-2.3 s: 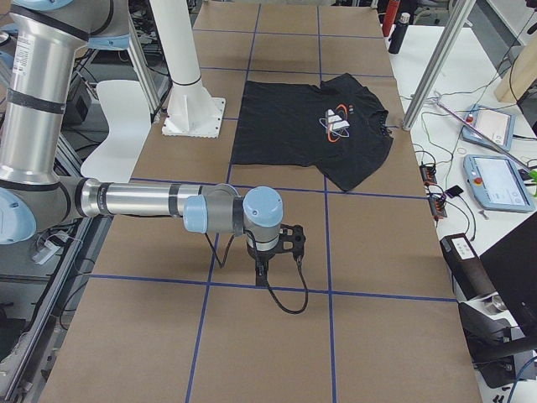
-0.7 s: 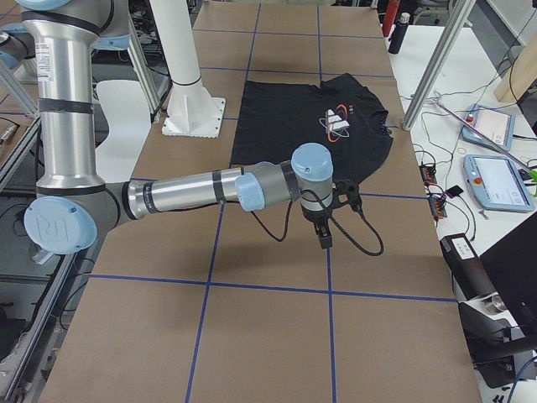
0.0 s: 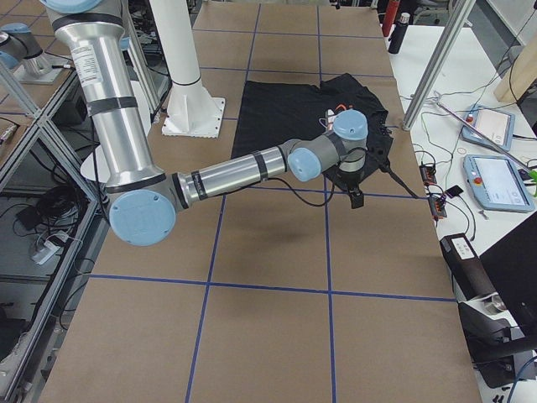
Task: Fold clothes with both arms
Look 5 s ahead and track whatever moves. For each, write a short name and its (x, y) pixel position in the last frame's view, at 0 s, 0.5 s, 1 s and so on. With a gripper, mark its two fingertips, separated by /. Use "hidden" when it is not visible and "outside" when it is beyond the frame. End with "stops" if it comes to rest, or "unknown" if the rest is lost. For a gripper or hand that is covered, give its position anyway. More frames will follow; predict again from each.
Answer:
robot's left gripper: (347, 1)/(338, 9) (347, 9)/(338, 16) (347, 10)/(338, 17) (347, 10)/(338, 18) (347, 10)/(337, 18) (347, 10)/(337, 18) (347, 10)/(337, 18) (347, 10)/(338, 18) (347, 10)/(338, 18) (347, 10)/(338, 18) (350, 19)/(343, 27)
robot's right gripper: (344, 186)/(354, 208) (350, 171)/(355, 190) (345, 178)/(349, 195) (350, 180)/(352, 193) (350, 184)/(352, 193) (350, 186)/(350, 189) (351, 177)/(351, 177) (353, 143)/(353, 143) (343, 133)/(343, 133) (338, 133)/(338, 134) (342, 122)/(342, 135)

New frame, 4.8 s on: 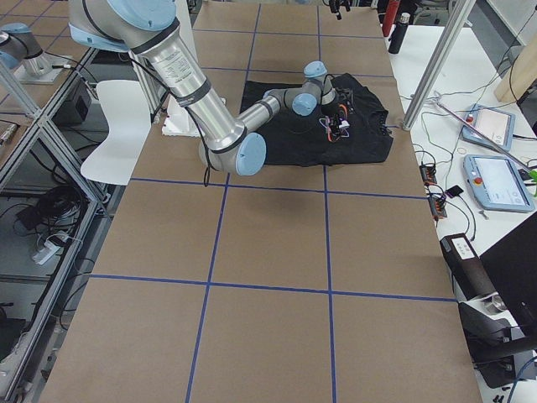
robot's left gripper: (348, 13)/(339, 20) (354, 34)/(350, 42) (352, 56)/(351, 63) (349, 66)/(350, 73) (347, 72)/(347, 77) stops
robot's right gripper: (339, 126)/(339, 135) (346, 125)/(348, 140) (350, 150)/(355, 167) (348, 164)/(354, 182) stops

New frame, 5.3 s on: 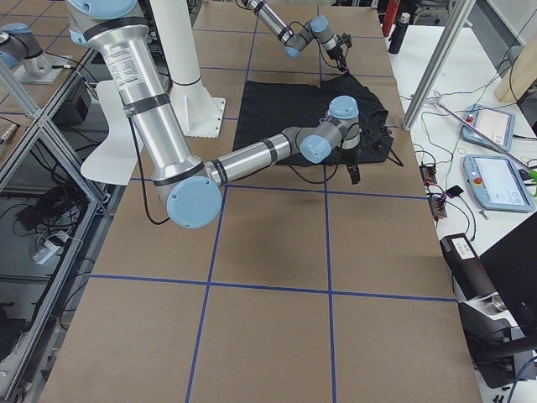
robot's left gripper: (347, 74)/(347, 76) (349, 73)/(349, 73) (350, 71)/(350, 71) (344, 86)/(344, 86) (344, 96)/(344, 96) (339, 82)/(340, 89) (318, 61)/(315, 68) (287, 66)/(284, 72) (258, 74)/(255, 81) (248, 80)/(246, 86) (247, 81)/(246, 86)
robot's right gripper: (349, 164)/(355, 182) (349, 163)/(355, 182) (349, 163)/(355, 182) (349, 163)/(355, 181) (349, 163)/(354, 181) (347, 156)/(351, 174) (318, 141)/(319, 159) (271, 140)/(268, 158) (248, 141)/(244, 158) stops

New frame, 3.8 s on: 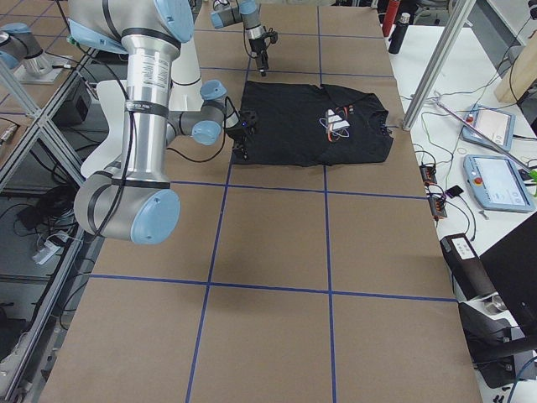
robot's left gripper: (267, 71)/(264, 77) (249, 78)/(246, 85) (247, 82)/(246, 86) stops
robot's right gripper: (251, 142)/(248, 159) (246, 140)/(243, 157) (247, 140)/(244, 157) (247, 140)/(244, 157) (247, 140)/(244, 157) (246, 140)/(243, 157) (244, 143)/(242, 160) (244, 150)/(242, 165) (240, 155)/(239, 164) (238, 157)/(236, 165) (235, 158)/(234, 165)

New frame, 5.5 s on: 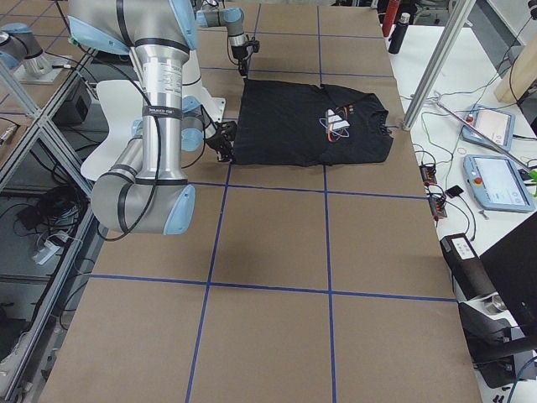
black printed t-shirt: (311, 125) (305, 122) (299, 119) (288, 115) (285, 115) (298, 118) (305, 121) (307, 122) (309, 123) stops
robot's left gripper: (246, 83)/(246, 83) (246, 82)/(246, 82) (244, 68)/(244, 68) (232, 38)/(232, 38) (251, 51)/(251, 51) (293, 52)/(293, 52) (314, 54)/(314, 54) (329, 68)/(329, 68) (333, 77)/(333, 78) (336, 77)/(336, 77) (339, 74)/(339, 74)
robot's right gripper: (235, 160)/(234, 164) (235, 158)/(235, 158) (234, 135)/(234, 135) (210, 113)/(210, 113) (234, 112)/(234, 112) (274, 114)/(274, 114) (304, 119)/(304, 119) (323, 129)/(323, 129) (333, 143)/(333, 143) (335, 145)/(335, 145) (337, 147)/(337, 147)

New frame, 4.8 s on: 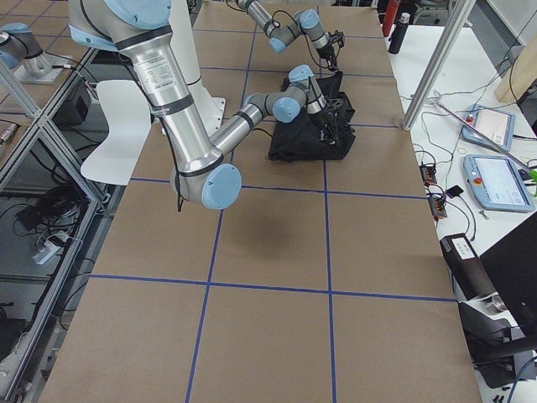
black printed t-shirt: (311, 123) (311, 123) (311, 124) (311, 124) (311, 124) (311, 122) (312, 116) (312, 110) (328, 101) (341, 97) (341, 97)
robot's left gripper: (338, 75)/(338, 75) (339, 74)/(338, 75) (339, 69)/(338, 76) (324, 63)/(321, 72) (301, 72)/(298, 78) (291, 80)/(288, 86) (288, 84)/(287, 84) (298, 71)/(298, 71) (343, 65)/(342, 65) (366, 57)/(365, 60) (361, 43)/(356, 52)
robot's right gripper: (336, 146)/(336, 147) (338, 148)/(338, 148) (339, 140)/(336, 149) (333, 130)/(329, 146) (330, 129)/(326, 144) (330, 129)/(326, 144) (329, 129)/(325, 144) (325, 127)/(322, 143) (323, 125)/(320, 140) (321, 122)/(317, 138) (323, 112)/(318, 127)

